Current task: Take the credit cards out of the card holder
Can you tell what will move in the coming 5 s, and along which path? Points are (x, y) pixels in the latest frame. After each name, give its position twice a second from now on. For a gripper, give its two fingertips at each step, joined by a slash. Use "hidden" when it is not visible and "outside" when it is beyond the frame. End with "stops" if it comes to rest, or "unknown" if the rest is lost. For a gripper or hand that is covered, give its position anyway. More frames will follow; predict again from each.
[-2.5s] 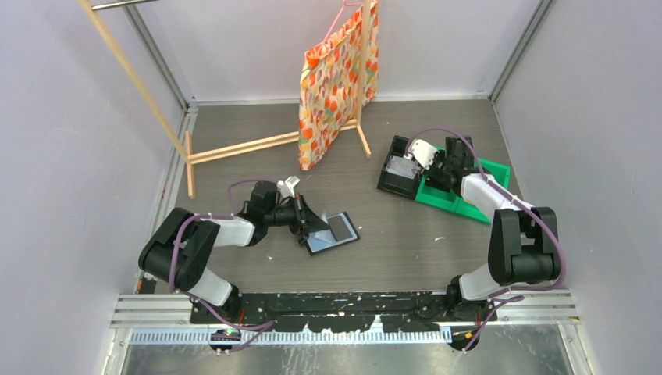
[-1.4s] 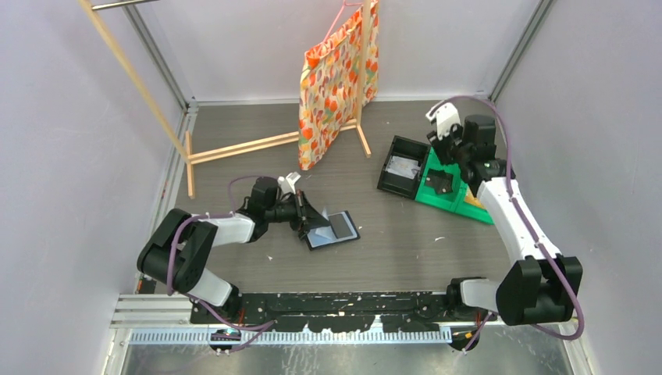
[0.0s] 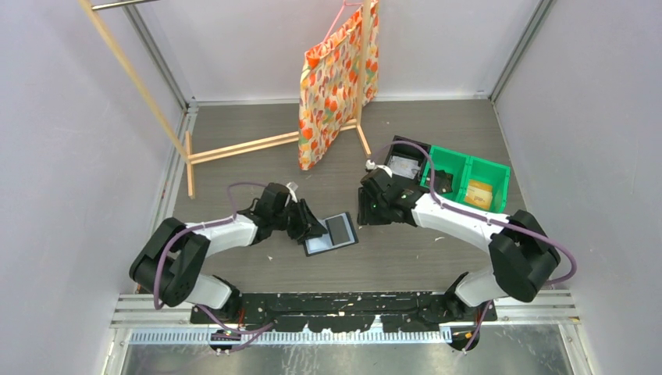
robot's left gripper: (322, 233)/(326, 230) (321, 236)/(323, 234) (328, 228)/(332, 225) (323, 232)/(329, 228) (331, 230)/(334, 228) (334, 228)/(335, 226) (333, 228)/(335, 226) (331, 228)/(333, 226) (329, 227)/(331, 225) (331, 223)/(333, 222) (325, 231)/(327, 229)
robot's right gripper: (359, 221)/(371, 221) (342, 228)/(353, 228) (344, 226)/(352, 227) (346, 225)/(353, 226) (348, 224)/(354, 225) (348, 222)/(354, 224) (349, 222)/(354, 224) (346, 222)/(351, 224) (345, 234)/(349, 236) (341, 236)/(346, 239) (346, 232)/(354, 236)

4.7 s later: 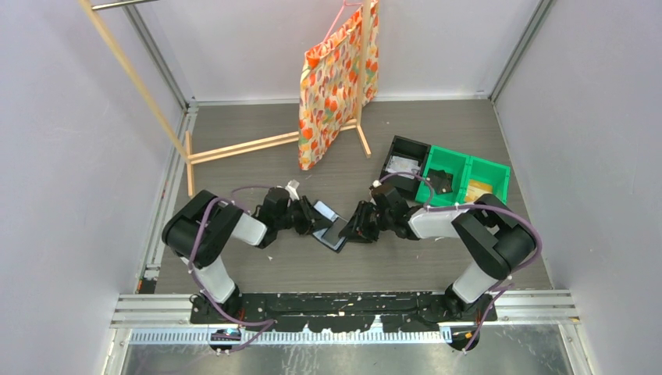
open card holder: (330, 226) (329, 229) (327, 233) (324, 233) (321, 232) stops
robot's left gripper: (330, 224)/(332, 222) (323, 232)/(325, 230) (325, 225)/(331, 223) (320, 231)/(326, 229) (319, 234)/(326, 232) (319, 232)/(325, 230) (320, 231)/(325, 228) (313, 229)/(318, 226) stops
robot's right gripper: (341, 235)/(347, 239) (350, 229)/(359, 233) (358, 233)/(365, 237) (351, 233)/(355, 235) (347, 229)/(349, 230) (345, 228)/(346, 229) (345, 228)/(345, 228) (346, 225)/(349, 226) (336, 231)/(340, 233) (332, 230)/(335, 232) (332, 230)/(334, 232)

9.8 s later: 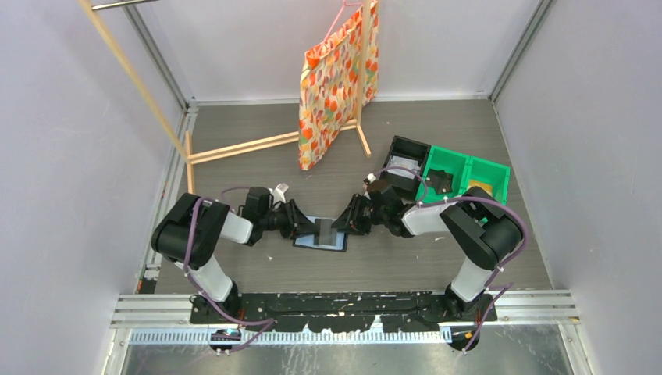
black credit card: (322, 231) (319, 230) (309, 227) (312, 223) (318, 214) (322, 207) (322, 205) (327, 203) hidden hidden hidden
robot's left gripper: (316, 230)/(319, 228) (316, 230)/(317, 230) (300, 228)/(301, 228) (301, 226)/(302, 225) (312, 213)/(312, 213) (314, 205)/(315, 205) (314, 203)/(314, 203) (313, 205)/(313, 204) (303, 206)/(309, 200) stops
robot's right gripper: (334, 225)/(339, 229) (334, 225)/(339, 229) (335, 226)/(342, 230) (336, 223)/(345, 227) (323, 215)/(330, 219) (319, 203)/(319, 207) (321, 202)/(321, 203) (322, 205)/(322, 205) (391, 166)/(391, 166) (444, 180)/(444, 180) (445, 170)/(445, 170)

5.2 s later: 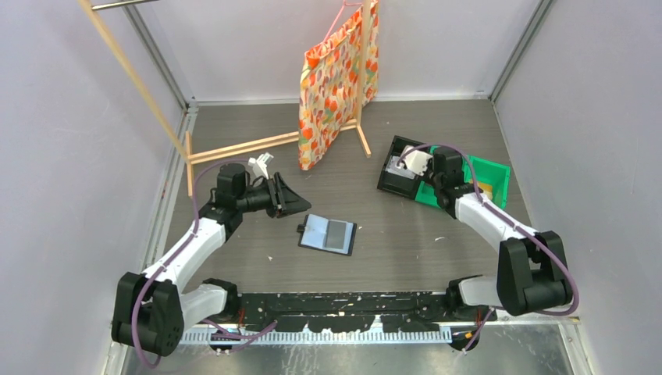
robot's left gripper: (306, 207)/(310, 204) (307, 208)/(310, 205) (307, 209)/(311, 205) (312, 215)/(317, 212) (313, 228)/(319, 224) (312, 233)/(319, 229) (313, 234)/(319, 230) (313, 235)/(319, 231) (307, 230)/(314, 224) (308, 228)/(314, 223) (311, 226)/(316, 220)
robot's right gripper: (446, 167)/(446, 167) (442, 169)/(443, 168) (441, 179)/(446, 172) (421, 161)/(432, 152) (346, 220)/(362, 220) (337, 230)/(351, 235) (329, 231)/(342, 237) (316, 224)/(326, 230) (310, 223)/(320, 229) (316, 220)/(321, 224) (321, 223)/(322, 224)

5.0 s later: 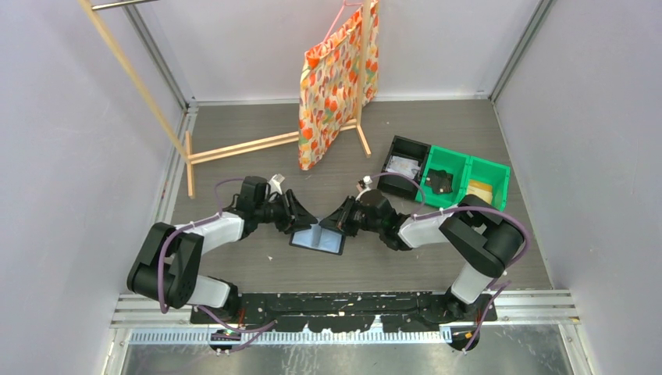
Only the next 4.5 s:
robot's left gripper: (311, 226)/(316, 220) (309, 227)/(315, 222) (303, 232)/(307, 229) (307, 232)/(308, 231) (307, 232)/(308, 231) (303, 232)/(304, 231) (305, 227)/(308, 225) (307, 230)/(311, 227) (307, 231)/(308, 230) (306, 230)/(306, 229)
robot's right gripper: (321, 223)/(322, 224) (319, 225)/(319, 225) (315, 223)/(316, 224) (303, 219)/(306, 221) (321, 219)/(328, 223) (325, 230)/(333, 234) (320, 231)/(328, 234) stops

